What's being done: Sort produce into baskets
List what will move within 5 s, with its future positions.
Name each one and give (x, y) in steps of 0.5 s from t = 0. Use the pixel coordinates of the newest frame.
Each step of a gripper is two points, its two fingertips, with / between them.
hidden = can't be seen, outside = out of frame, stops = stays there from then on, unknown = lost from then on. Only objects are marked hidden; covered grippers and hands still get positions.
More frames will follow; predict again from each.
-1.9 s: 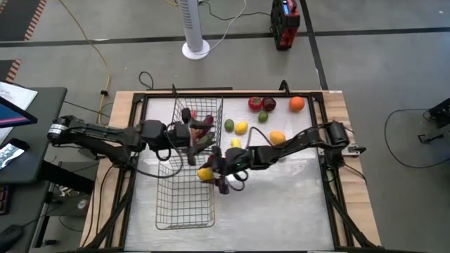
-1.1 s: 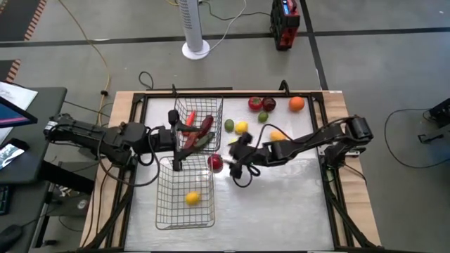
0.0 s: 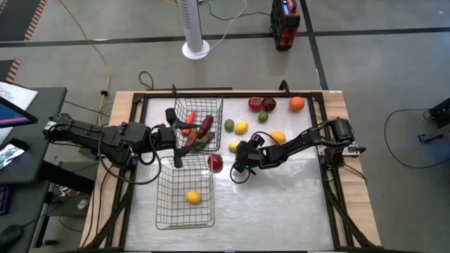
yellow corn cob: (238, 149) (235, 152) (223, 133) (205, 131) (196, 138) (192, 140) (189, 143) stops
yellow lemon: (241, 127) (241, 127) hidden hidden hidden hidden (241, 127) (241, 130) (242, 134) (242, 138) (240, 140)
robot's left gripper: (201, 127)/(204, 141) (192, 124)/(195, 138) (191, 122)/(195, 137) stops
robot's right gripper: (235, 152)/(243, 143) (235, 157)/(239, 149) (222, 133)/(227, 124) (201, 129)/(205, 120) (207, 127)/(212, 115) (235, 122)/(242, 112) (238, 132)/(241, 121) (240, 137)/(241, 126) (239, 148)/(238, 136) (241, 145)/(241, 128) (242, 144)/(242, 133)

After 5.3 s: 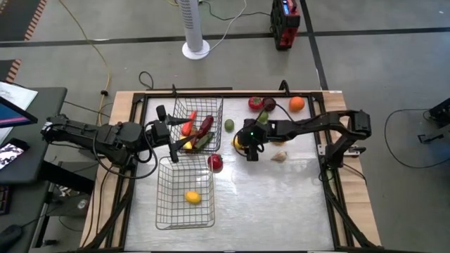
yellow lemon: (239, 142) (217, 161) (211, 168) (206, 176) (201, 183) stops
red tomato: (215, 162) (215, 162) (215, 162) (215, 162) (215, 162) (215, 162) (215, 162) (216, 168) (217, 179) (218, 187) (218, 179)
robot's right gripper: (239, 149)/(238, 138) (219, 168)/(216, 155) (204, 178)/(200, 165) (215, 172)/(212, 154) (221, 167)/(223, 152) (217, 173)/(219, 157) (215, 175)/(214, 159) (232, 180)/(230, 166) (228, 177)/(228, 163) (224, 193)/(223, 178) (221, 191)/(220, 175)

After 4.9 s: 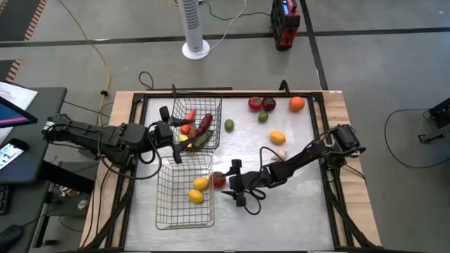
red tomato: (218, 179) (218, 179) (218, 180) (218, 180) (218, 178) (226, 165) (217, 165) (202, 174) (198, 171) stops
robot's right gripper: (221, 192)/(220, 177) (222, 189)/(221, 170) (219, 189)/(218, 170) (218, 190)/(217, 171) (218, 186)/(218, 169) (228, 173)/(228, 156) (219, 172)/(217, 154) (199, 184)/(196, 165) (213, 174)/(211, 155) (255, 159)/(258, 142) (273, 157)/(280, 142)

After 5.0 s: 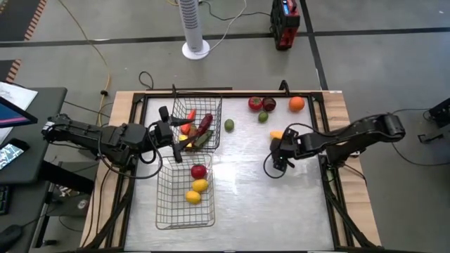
garlic bulb: hidden (280, 156) (278, 157) (267, 157) (240, 141) (207, 125) stops
robot's left gripper: (195, 121)/(199, 134) (195, 120)/(199, 134) (195, 120)/(199, 134) (195, 120)/(199, 133) (200, 126)/(203, 141) (203, 131)/(205, 147) (200, 135)/(201, 150) (200, 133)/(201, 149) (199, 129)/(202, 144) stops
robot's right gripper: (273, 157)/(280, 142) (277, 160)/(284, 146) (276, 159)/(281, 149) (265, 158)/(269, 150) (240, 144)/(242, 133) (207, 129)/(210, 119) (202, 131)/(205, 117) (227, 120)/(235, 109) (223, 124)/(232, 115) (224, 125)/(232, 117) (226, 127)/(233, 120)

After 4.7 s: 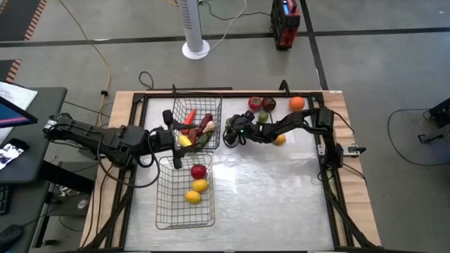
green avocado: (231, 124) (231, 123) (226, 119) (219, 130) (212, 141) (209, 145) stops
yellow-orange mango: (278, 138) (278, 138) (278, 138) (278, 138) (278, 138) (278, 138) (278, 138) (278, 137) (269, 141) (249, 150) (215, 169)
robot's right gripper: (225, 127)/(233, 119) (227, 126)/(233, 119) (222, 124)/(227, 114) (204, 136)/(207, 125) (203, 138)/(207, 123) (244, 127)/(251, 115) (265, 138)/(273, 128) (272, 141)/(280, 132) (265, 143)/(271, 134) (250, 154)/(250, 142) (210, 177)/(210, 162)

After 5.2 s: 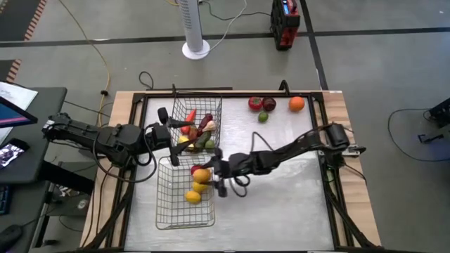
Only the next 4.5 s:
green lime: (263, 117) (263, 117) (263, 117) (263, 117) hidden hidden (259, 121) (242, 151) (224, 165) (207, 174)
robot's right gripper: (200, 183)/(200, 169) (197, 185)/(195, 167) (217, 166)/(219, 147) (251, 133)/(260, 119) (258, 114)/(270, 106) (255, 121)/(267, 114) (255, 123)/(262, 118) (238, 159)/(238, 149) (215, 176)/(213, 163) (198, 185)/(196, 172)

